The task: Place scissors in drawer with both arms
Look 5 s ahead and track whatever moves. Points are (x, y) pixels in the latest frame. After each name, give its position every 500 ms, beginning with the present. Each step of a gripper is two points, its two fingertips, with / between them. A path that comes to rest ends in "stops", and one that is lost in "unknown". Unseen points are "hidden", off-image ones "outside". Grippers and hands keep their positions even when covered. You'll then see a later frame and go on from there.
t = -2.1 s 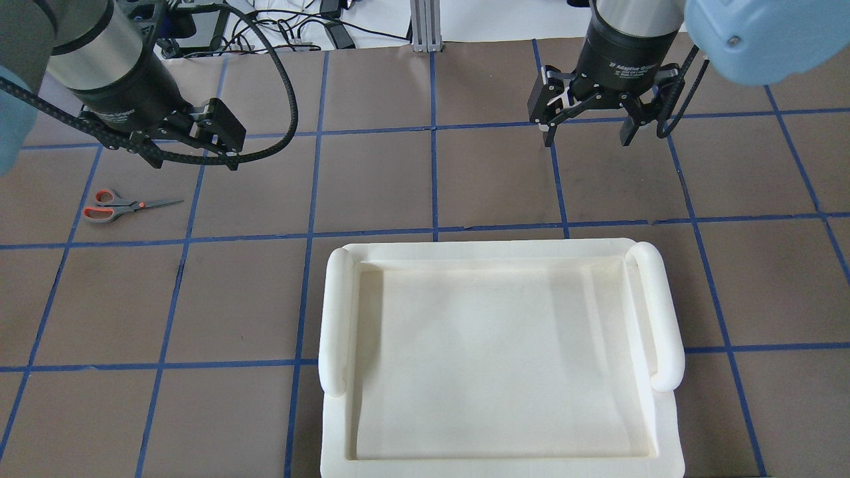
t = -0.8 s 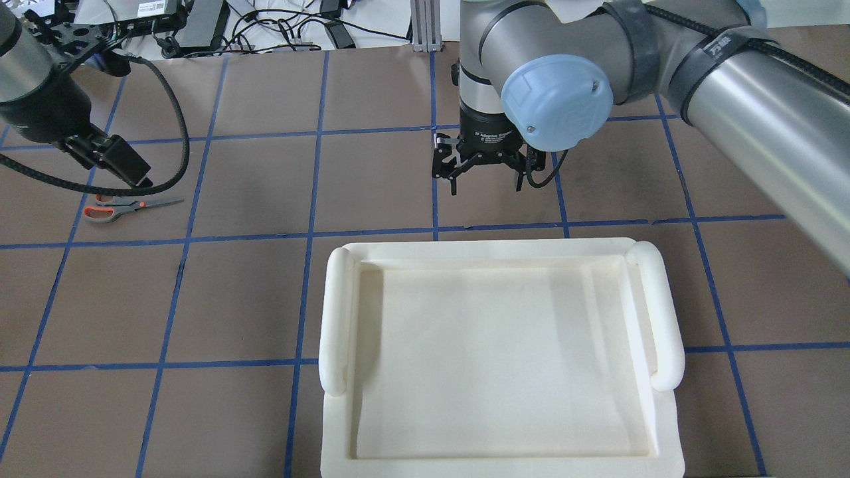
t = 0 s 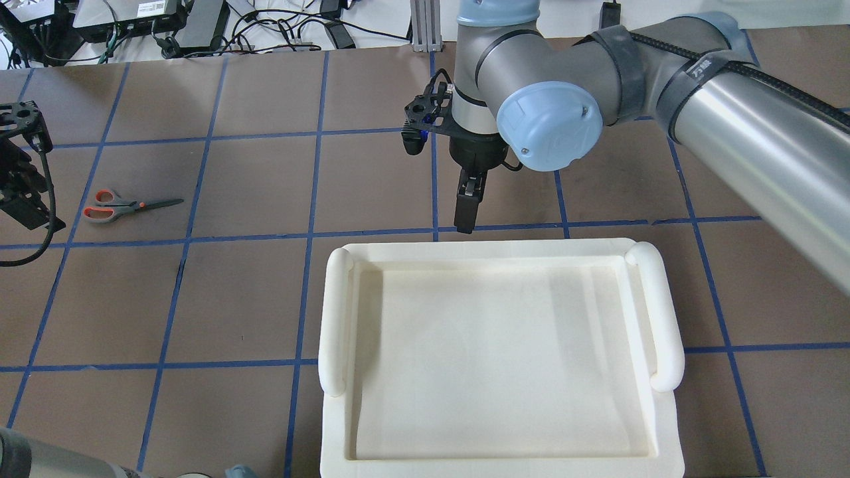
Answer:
orange-handled scissors: (126, 204) (126, 204) (126, 204) (126, 204) (126, 204) (126, 204) (127, 203) (127, 201) (123, 199) (117, 193) (117, 186)
wooden drawer with white handle: hidden hidden hidden hidden hidden hidden (477, 296) (476, 270) (475, 253) stops
robot's left gripper: (50, 191)/(62, 227) (77, 191)/(70, 231) (87, 198)/(76, 237) (110, 183)/(100, 218) (121, 186)/(116, 221) (136, 185)/(131, 219) (139, 193)/(135, 214) (137, 197)/(134, 210) (132, 193)/(130, 205) (125, 189)/(123, 201) (117, 183)/(114, 196)
robot's right gripper: (465, 229)/(477, 187) (474, 238)/(472, 194) (484, 256)/(477, 214) (486, 262)/(478, 221) (485, 266)/(478, 226) (482, 258)/(476, 217) (471, 228)/(467, 184) (479, 200)/(477, 156) (480, 178)/(480, 132) (478, 170)/(478, 124) (479, 161)/(479, 116)

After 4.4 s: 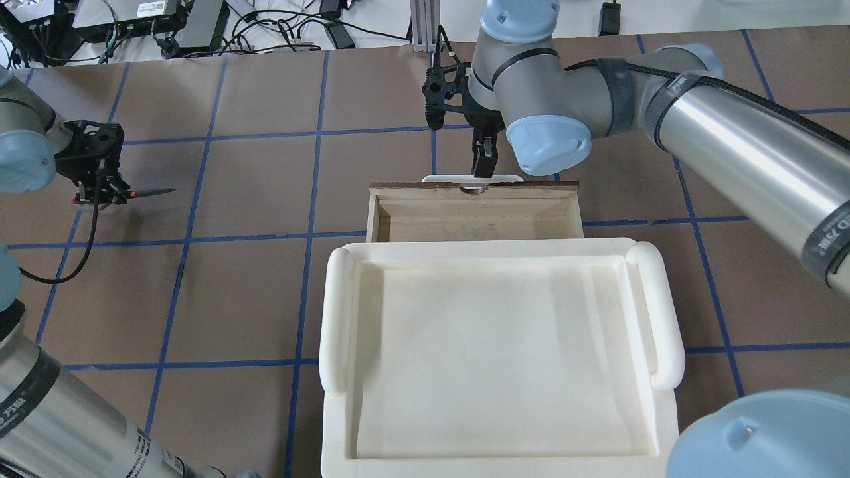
orange-handled scissors: (117, 194) (117, 187) (117, 180) (117, 173) (130, 164) (162, 157) (197, 152) (223, 152) (245, 156) (263, 160) (280, 163)
robot's left gripper: (126, 190)/(124, 201) (118, 184)/(115, 196) (114, 180)/(112, 192) (129, 168)/(126, 182) (148, 156)/(148, 170) (181, 147)/(182, 161) (217, 146)/(219, 160) (235, 146)/(238, 160) (256, 150)/(259, 164) (267, 151)/(272, 164) (284, 154)/(288, 168)
robot's right gripper: (478, 170)/(478, 124) (479, 163)/(479, 117) (486, 164)/(483, 124) (490, 178)/(485, 140) (493, 185)/(486, 149) (491, 187)/(484, 151) (492, 191)/(486, 155) (489, 182)/(483, 145) (486, 177)/(480, 139) (503, 150)/(499, 107) (561, 134)/(581, 91)

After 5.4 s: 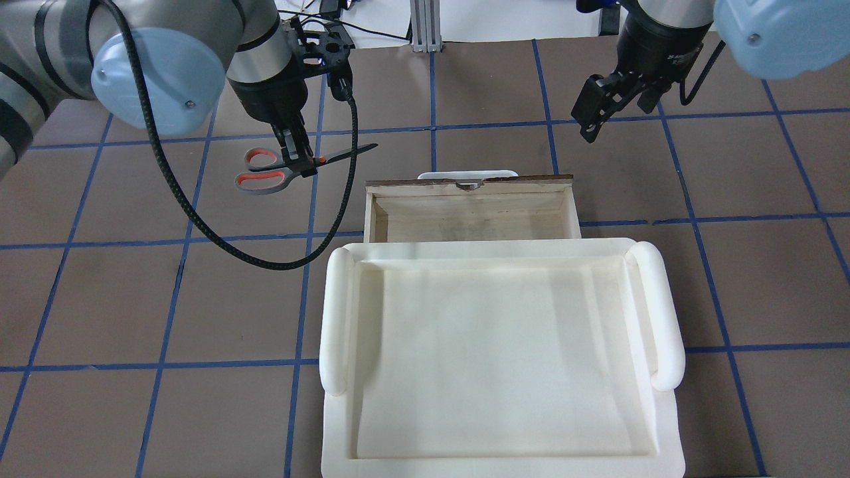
orange-handled scissors: (295, 166) (342, 183) (395, 200) (434, 214) (442, 221) (444, 226) (445, 229) (445, 236) (448, 242) stops
robot's left gripper: (306, 159)/(310, 174) (357, 177)/(361, 192) (410, 196)/(415, 212) (448, 211)/(453, 227) (452, 219)/(457, 235) (454, 223)/(459, 238) (453, 226)/(457, 240) (452, 235)/(455, 250) (455, 234)/(461, 261) (454, 203)/(466, 252) (406, 168)/(432, 219)
robot's right gripper: (588, 137)/(640, 109) (608, 148)/(675, 133) (618, 148)/(690, 140) stops

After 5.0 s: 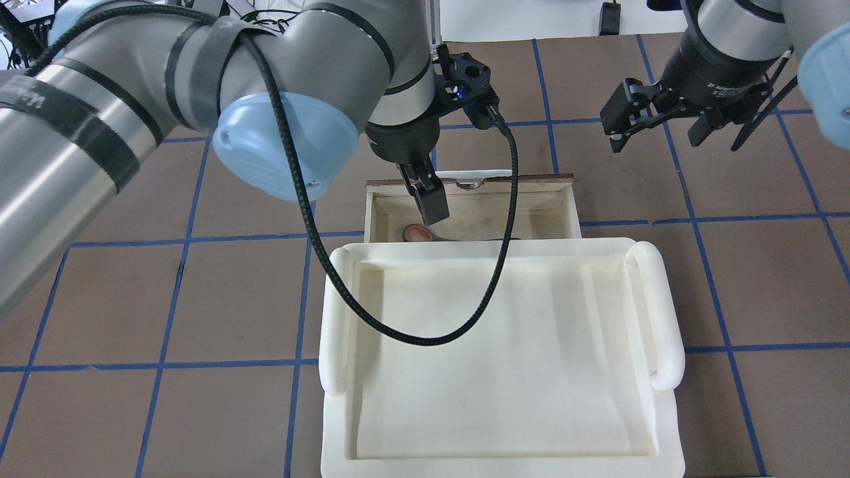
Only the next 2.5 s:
robot's left gripper: (407, 169)/(433, 220) (282, 157)/(331, 188) (223, 154)/(291, 165) (192, 163)/(262, 164) (170, 167)/(243, 165) (163, 165)/(236, 164)

